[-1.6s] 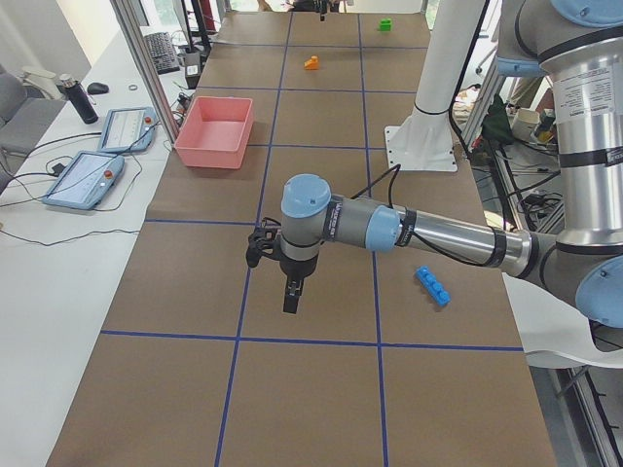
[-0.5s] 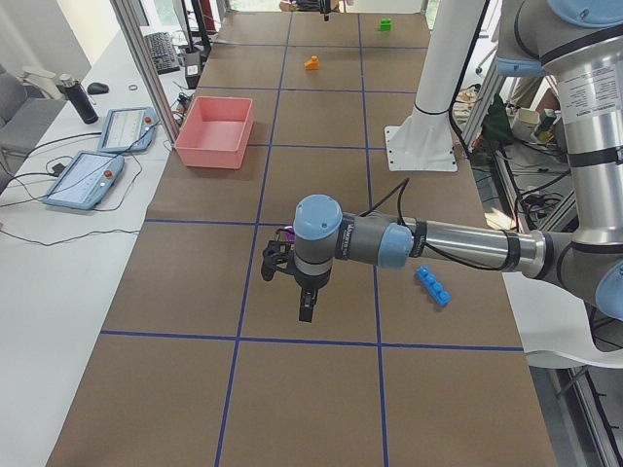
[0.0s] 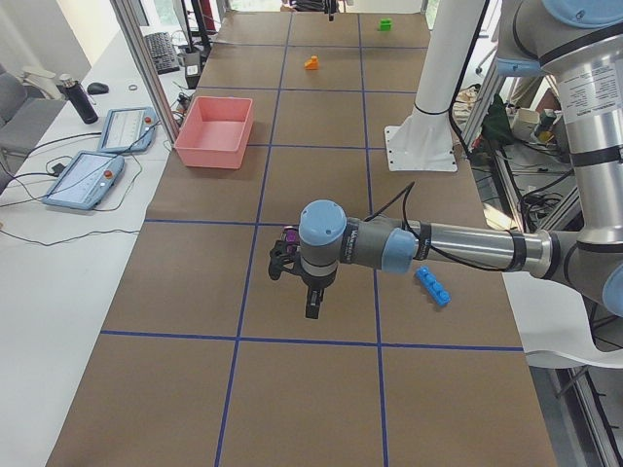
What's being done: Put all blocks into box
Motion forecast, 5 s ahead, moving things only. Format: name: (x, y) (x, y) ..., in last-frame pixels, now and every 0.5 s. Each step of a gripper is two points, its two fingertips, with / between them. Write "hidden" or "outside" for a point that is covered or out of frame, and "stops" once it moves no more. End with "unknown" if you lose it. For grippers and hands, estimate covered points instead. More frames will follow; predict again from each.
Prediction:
purple block: (291, 238) (291, 238) (291, 238) (291, 238) (294, 237) (297, 235) (295, 224) (279, 186) (264, 152) (249, 131) (234, 132)
orange block: (311, 63) (311, 63) (311, 63) (311, 63) (311, 63) (311, 63) (311, 63) (311, 63) (311, 64) (308, 65) (297, 66)
robot's left gripper: (313, 307)/(320, 275) (312, 281)/(322, 252) (297, 252)/(312, 231) (275, 242)/(296, 228) (280, 242)/(300, 231) (288, 242)/(306, 230) (288, 231)/(296, 225) (271, 193)/(277, 186) (255, 152)/(259, 145) (242, 130)/(245, 124) (225, 127)/(227, 121)
robot's right gripper: (331, 20)/(327, 13) (331, 21)/(326, 14) (331, 22)/(326, 16) (327, 30)/(321, 24) (324, 37)/(318, 31) (322, 42)/(316, 36) (319, 44)/(313, 38) (313, 52)/(310, 46) (313, 62)/(312, 55) (314, 65)/(312, 58) (310, 65)/(310, 62)

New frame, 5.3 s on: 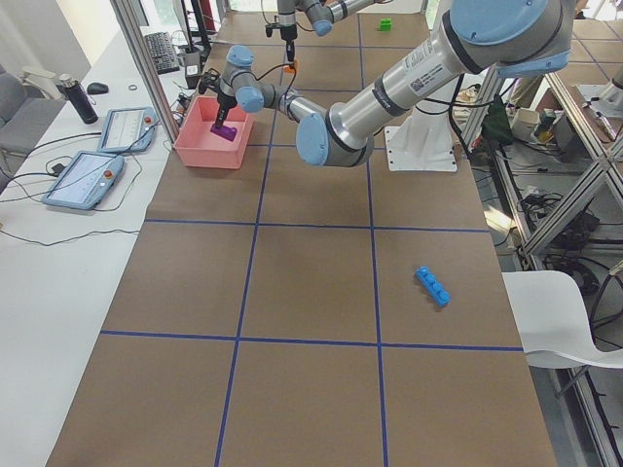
purple block: (224, 132) (225, 136) (226, 139) (228, 143) (228, 143) (228, 143) (228, 143) (228, 143) (227, 145) (225, 148) (223, 151)
orange block: (290, 67) (268, 87) (246, 107) (224, 126) (224, 126) (224, 126) (224, 126) (224, 126) (223, 128) stops
robot's left gripper: (218, 128)/(221, 121) (218, 123)/(223, 106) (231, 142)/(237, 124) (248, 171)/(254, 151) (264, 192)/(270, 170) (276, 195)/(282, 173) (277, 193)/(283, 171) (283, 197)/(289, 174) stops
robot's right gripper: (289, 68)/(290, 66) (244, 80)/(247, 77) (219, 97)/(224, 95) (214, 102)/(226, 96) (210, 86)/(223, 81) (222, 83)/(232, 75) (229, 95)/(238, 86) (226, 97)/(234, 88) (222, 98)/(230, 89) (223, 104)/(232, 96) (225, 106)/(233, 96)

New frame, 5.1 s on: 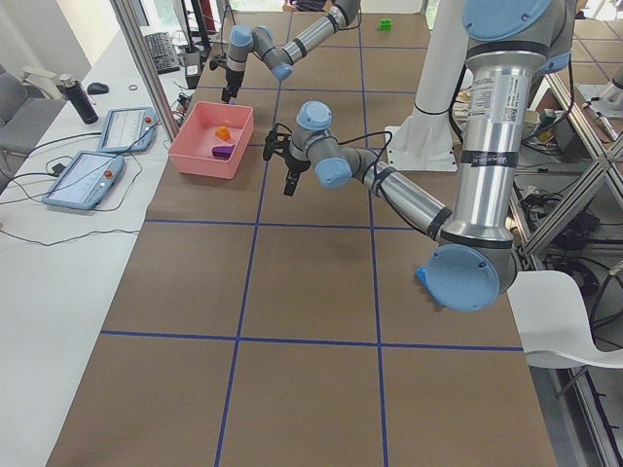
small blue block: hidden hidden hidden hidden (214, 83) (222, 110) (232, 141) stops
robot's left gripper: (286, 194)/(292, 171) (287, 189)/(293, 167) (288, 188)/(294, 165) (288, 188)/(294, 165) (289, 193)/(296, 170) (314, 224)/(324, 203) (359, 257)/(372, 239) (397, 273)/(416, 258) (418, 280)/(438, 267) (422, 282)/(440, 271) (424, 281)/(438, 273)
robot's right gripper: (226, 105)/(234, 96) (228, 107)/(235, 98) (230, 111)/(236, 103) (227, 102)/(230, 99) (212, 83)/(216, 80) (220, 109)/(224, 106) (223, 116)/(233, 108) (223, 95)/(234, 88) (227, 85)/(238, 79) (251, 52)/(259, 48) (296, 31)/(299, 26)

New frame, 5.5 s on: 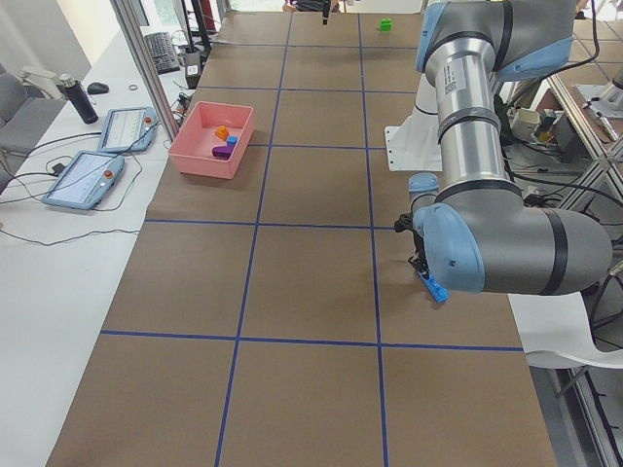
long blue block: (431, 283) (385, 238) (339, 193) (272, 139) (226, 117) (195, 110) (194, 120) (199, 134) (205, 148) stops
green block: (385, 24) (385, 24) (385, 24) (385, 24) (385, 24) (385, 24) (361, 23) (331, 21) (302, 19) (271, 41) (241, 69)
robot's left gripper: (425, 277)/(431, 273) (396, 241)/(401, 236) (324, 179)/(329, 173) (260, 132)/(263, 127) (213, 107)/(215, 101) (189, 108)/(191, 103) (188, 117)/(190, 111) (200, 112)/(206, 95) (217, 119)/(226, 103) (223, 161)/(239, 146) (223, 207)/(242, 188)
robot's right gripper: (325, 23)/(327, 17) (345, 20)/(345, 12) (363, 18)/(361, 10) (378, 22)/(377, 14) (386, 25)/(385, 16) (390, 25)/(390, 20) (391, 25)/(390, 22) (369, 24)/(369, 21) (313, 21)/(314, 18) (265, 52)/(267, 50) (229, 82)/(233, 78)

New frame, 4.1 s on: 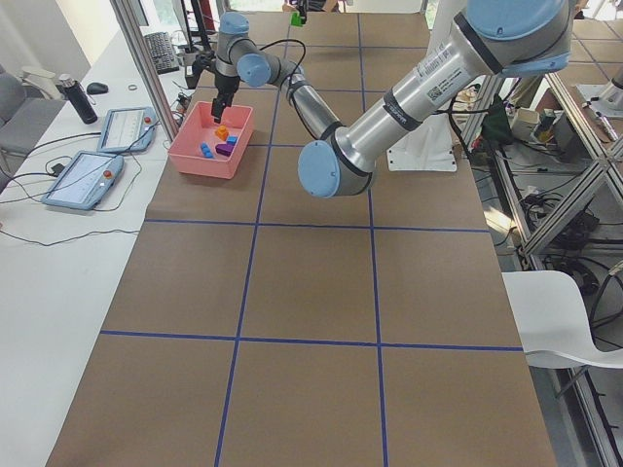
green block: (296, 18) (265, 47) (235, 75) (212, 99) (211, 110) (210, 122) (209, 127) stops
robot's left gripper: (218, 124)/(229, 109) (223, 169)/(240, 154) (223, 216)/(242, 197) (228, 241)/(248, 220) (232, 248)/(250, 225) (235, 261)/(251, 236) (249, 282)/(263, 253) (262, 304)/(276, 274) (275, 325)/(287, 293) (278, 329)/(290, 296) (278, 333)/(289, 299)
robot's right gripper: (303, 24)/(304, 21) (256, 60)/(259, 57) (226, 87)/(229, 84) (220, 103)/(225, 99) (224, 77)/(236, 72) (257, 38)/(264, 34) (291, 17)/(294, 12) (308, 13)/(309, 7) (309, 6)/(309, 0) stops

